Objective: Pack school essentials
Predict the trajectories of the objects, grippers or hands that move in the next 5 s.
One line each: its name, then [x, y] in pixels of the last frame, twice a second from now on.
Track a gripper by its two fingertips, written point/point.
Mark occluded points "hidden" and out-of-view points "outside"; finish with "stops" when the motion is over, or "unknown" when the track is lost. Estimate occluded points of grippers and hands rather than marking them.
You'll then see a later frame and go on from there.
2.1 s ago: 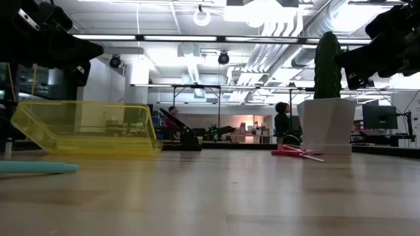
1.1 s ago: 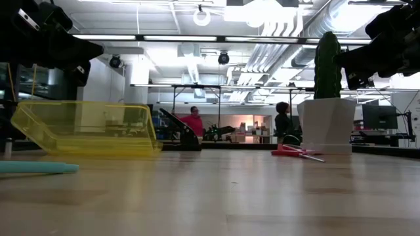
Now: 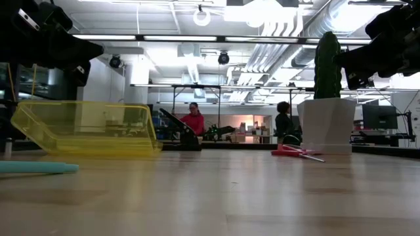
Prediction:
robot's left gripper: [102, 51]/[102, 51] [102, 51]/[102, 51] [102, 51]/[102, 51] [102, 51]/[102, 51] [102, 51]/[102, 51] [102, 51]/[102, 51] [104, 46]/[104, 46] [131, 3]/[131, 3] outside outside outside
robot's right gripper: [331, 63]/[331, 63] [331, 63]/[331, 63] [331, 63]/[331, 63] [331, 63]/[331, 63] [331, 63]/[331, 63] [331, 63]/[331, 63] [331, 63]/[331, 63] [331, 63]/[331, 63] [331, 61]/[331, 61] [338, 7]/[338, 7] [281, 9]/[281, 9]

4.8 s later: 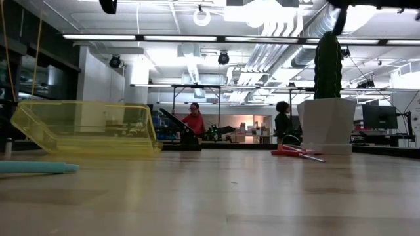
robot's right gripper: outside [274, 15]/[274, 15] [275, 26]/[275, 27] [278, 99]/[285, 102] [274, 135]/[281, 136] [276, 142]/[282, 141] [277, 142]/[280, 141] [277, 143]/[280, 142] [279, 147]/[282, 146] [281, 146]/[281, 146] [281, 143]/[281, 143]

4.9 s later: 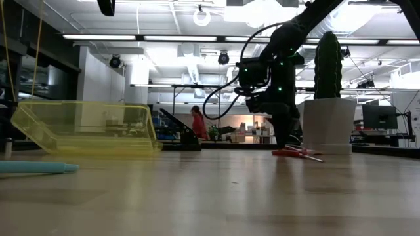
small red eraser: [280, 148] [265, 112] [243, 48] [228, 5] hidden hidden hidden hidden hidden hidden [141, 67]
robot's left gripper: outside outside outside outside outside outside outside outside outside outside [144, 34]/[144, 34]
robot's right gripper: [281, 146]/[281, 146] [267, 107]/[267, 107] [240, 34]/[240, 34] outside outside outside outside outside outside outside outside

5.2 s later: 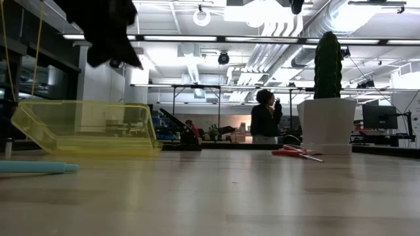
small red eraser: [141, 67] [138, 113] [140, 117] [131, 135] stops
robot's left gripper: [138, 69]/[138, 69] [136, 111]/[136, 111] [139, 114]/[141, 112] [141, 101]/[146, 93] outside outside outside stops
robot's right gripper: outside outside outside outside outside outside [259, 18]/[266, 35] [292, 132]/[309, 135] [291, 153]/[310, 154] [294, 155]/[308, 154] [298, 154]/[305, 154]

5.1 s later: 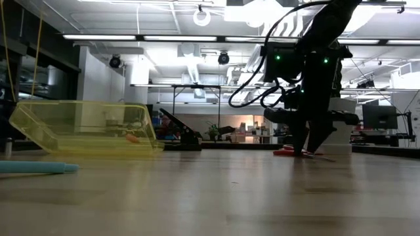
small red eraser: [132, 138] [132, 138] [132, 138] [132, 138] [132, 138] [132, 138] [132, 138] [132, 138] [132, 138] [133, 141] [139, 152]
red-handled scissors: [299, 154] [265, 81] [254, 34] [248, 2] [240, 5] [233, 7] [231, 10] [223, 14] [202, 36] [179, 136] [175, 146]
robot's left gripper: outside outside outside outside outside outside outside outside outside [237, 12]/[239, 1] outside
robot's right gripper: [299, 153]/[307, 153] [277, 92]/[281, 96] outside/[228, 1] outside outside/[229, 1] [229, 0]/[231, 7] [229, 3]/[231, 10] [229, 3]/[231, 10] [228, 1]/[230, 8] [230, 15]/[231, 20] [228, 7]/[229, 11]

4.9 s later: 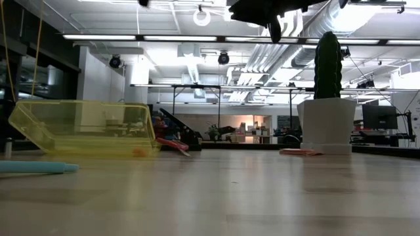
red-handled scissors: [174, 145] [178, 151] [178, 151] [178, 151] [178, 151] [178, 151] [178, 151] [183, 145] [194, 131] [206, 118] hidden
robot's left gripper: outside outside outside outside [201, 78]/[207, 74] [195, 125]/[208, 122] [192, 141]/[205, 140] [189, 152]/[202, 151] [194, 152]/[196, 152] [216, 130]/[216, 130] [214, 31]/[215, 31]
robot's right gripper: [229, 12]/[231, 16] [207, 43]/[215, 53] [199, 98]/[210, 106] [247, 25]/[253, 38] [266, 17]/[270, 34] [264, 21]/[268, 38] [263, 24]/[267, 40] stops

